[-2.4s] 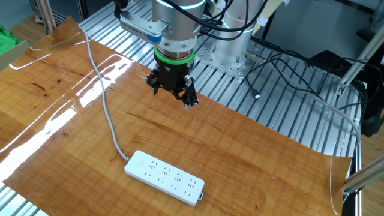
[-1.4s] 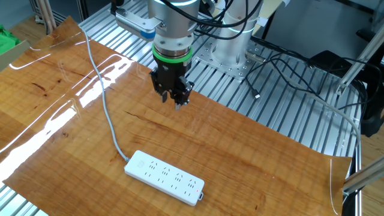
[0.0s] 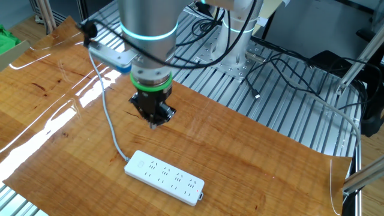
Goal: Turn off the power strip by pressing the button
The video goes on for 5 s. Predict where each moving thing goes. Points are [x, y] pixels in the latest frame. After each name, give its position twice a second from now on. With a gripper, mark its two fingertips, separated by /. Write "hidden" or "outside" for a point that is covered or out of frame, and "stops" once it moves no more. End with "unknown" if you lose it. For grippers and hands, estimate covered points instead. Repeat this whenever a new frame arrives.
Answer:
gripper: [152, 128]/[152, 128] [147, 134]/[147, 134] [143, 140]/[143, 140] [142, 146]/[142, 146] [143, 150]/[143, 150] [143, 152]/[143, 152] [142, 153]/[142, 153] [142, 152]/[142, 152] [143, 151]/[143, 151] [142, 153]/[142, 153] [142, 158]/[140, 157]

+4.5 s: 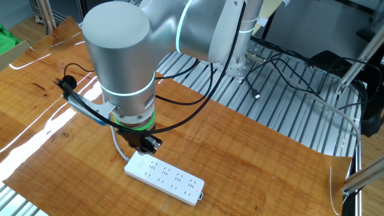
gripper: [142, 153]/[142, 153] [142, 157]/[140, 156] [140, 159]/[130, 154] [141, 160]/[130, 154] [143, 159]/[132, 153] [143, 159]/[132, 152] [142, 160]/[132, 154] [142, 161]/[131, 154] [141, 162]/[130, 156] stops

